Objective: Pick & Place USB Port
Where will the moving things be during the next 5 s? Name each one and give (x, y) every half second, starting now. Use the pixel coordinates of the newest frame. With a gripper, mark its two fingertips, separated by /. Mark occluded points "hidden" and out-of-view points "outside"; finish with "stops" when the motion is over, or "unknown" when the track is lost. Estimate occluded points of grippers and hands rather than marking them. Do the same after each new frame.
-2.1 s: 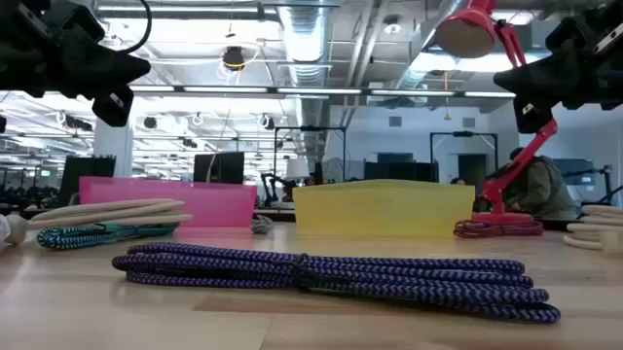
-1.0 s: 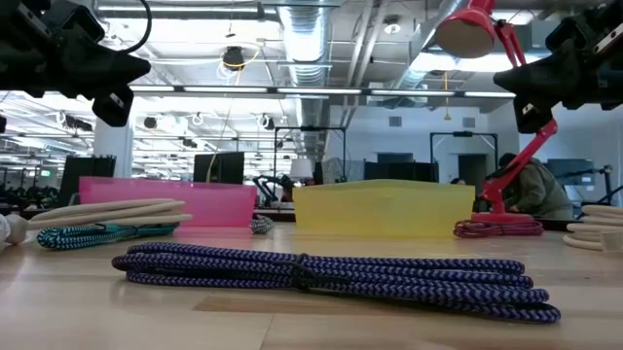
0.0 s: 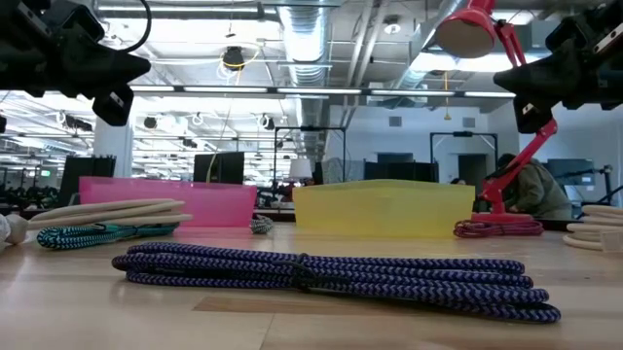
robot's left gripper: (148, 68)/(148, 67) (148, 66)/(148, 66) (148, 64)/(148, 64) (150, 40)/(150, 39) (164, 38)/(164, 38) (199, 4)/(199, 3) outside stops
robot's right gripper: (496, 82)/(496, 82) (496, 82)/(496, 82) (496, 82)/(496, 82) (497, 40)/(497, 40) (498, 51)/(498, 51) (526, 68)/(526, 68) (530, 97)/(530, 97) (526, 115)/(526, 115) (525, 135)/(523, 135) (531, 170)/(521, 165) (513, 156)/(510, 154)

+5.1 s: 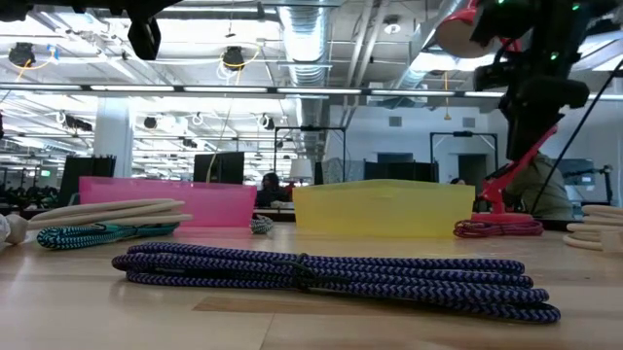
red braided cable: (498, 228) (498, 228) (498, 228) (492, 227) (523, 199) (444, 115) (395, 136) (375, 166) hidden hidden hidden
yellow plastic bin: (384, 208) (384, 208) (384, 208) (377, 208) (370, 208) stops
robot's right gripper: (510, 160)/(506, 158) (528, 197)/(513, 193) (524, 224)/(510, 219) (516, 232)/(513, 230) (561, 198)/(560, 198) (464, 110)/(464, 110) (409, 134)/(409, 134) (391, 185)/(391, 185) (388, 202)/(388, 202) stops

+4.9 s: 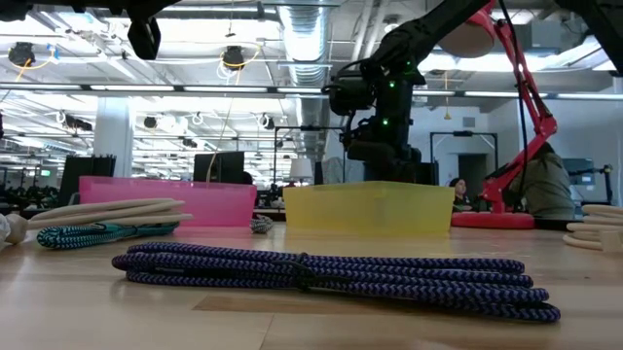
robot's right gripper: (382, 205)/(385, 204) (377, 175)/(378, 175) (359, 135)/(359, 135) (380, 79)/(380, 79) (416, 22)/(416, 22) (523, 38)/(523, 38) (596, 60)/(596, 60) (619, 101)/(621, 102) (597, 152)/(615, 156) (609, 202)/outside outside

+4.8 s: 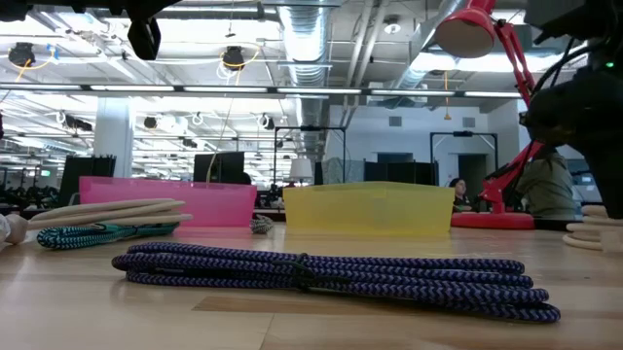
coiled white power cord: (605, 228) (605, 228) (593, 187) (518, 125) (401, 75) (342, 55) (298, 42) (254, 28) (236, 33) (228, 45) (222, 57)
robot's left gripper: outside outside outside outside outside (221, 13)/outside (227, 10)/outside (228, 17)/outside (228, 13)/outside outside outside
robot's right gripper: (621, 220)/outside outside (619, 166)/(619, 167) (502, 88)/(502, 88) (391, 44)/(391, 44) (343, 13)/(343, 13) outside outside outside outside/(240, 1) outside

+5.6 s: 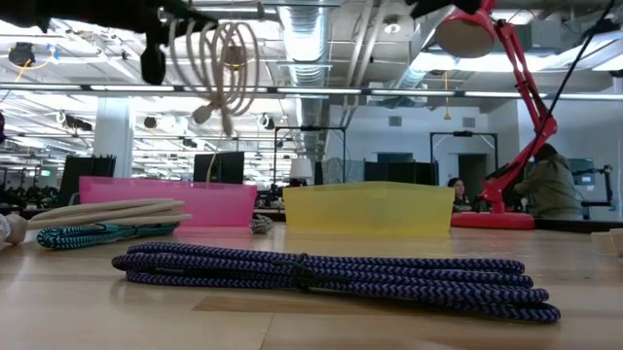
coiled white power cord: (214, 72) (195, 107) (177, 142) (164, 171) (163, 188) hidden hidden hidden hidden hidden hidden
robot's left gripper: (217, 27)/(217, 26) (194, 65)/(195, 64) (183, 119)/(184, 118) (184, 156)/(185, 156) (191, 181)/(191, 181) (190, 186)/(197, 184) (203, 154)/(210, 148) (216, 61)/(217, 53) (221, 15)/(221, 15) outside outside
robot's right gripper: (410, 6)/(413, 17) (455, 22)/(459, 28) (474, 67)/(480, 71) (475, 71)/(480, 76) (475, 71)/(480, 76) (475, 71)/(480, 76) (475, 71)/(481, 76) (476, 71)/(480, 75) (478, 72)/(483, 77) (481, 68)/(483, 74) (482, 68)/(483, 74)

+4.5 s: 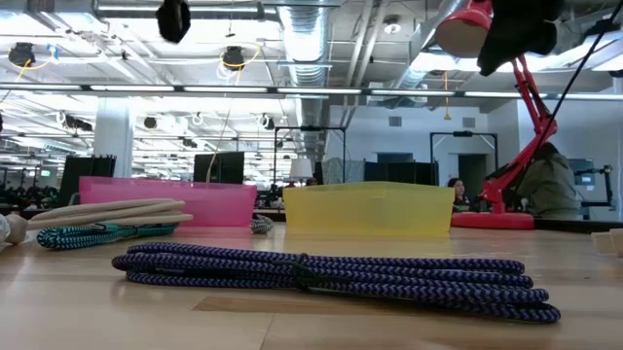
robot's left gripper: outside outside outside outside outside (288, 70)/(288, 70) (277, 127)/(283, 125) (237, 163)/(263, 159) (244, 202)/(272, 193) (244, 214)/(272, 204) (244, 240)/(272, 229)
robot's right gripper: (481, 68)/(483, 74) (482, 68)/(483, 74) (436, 27)/(437, 36) (412, 8)/(414, 16) (433, 39)/(435, 44) (459, 62)/(462, 63) stops

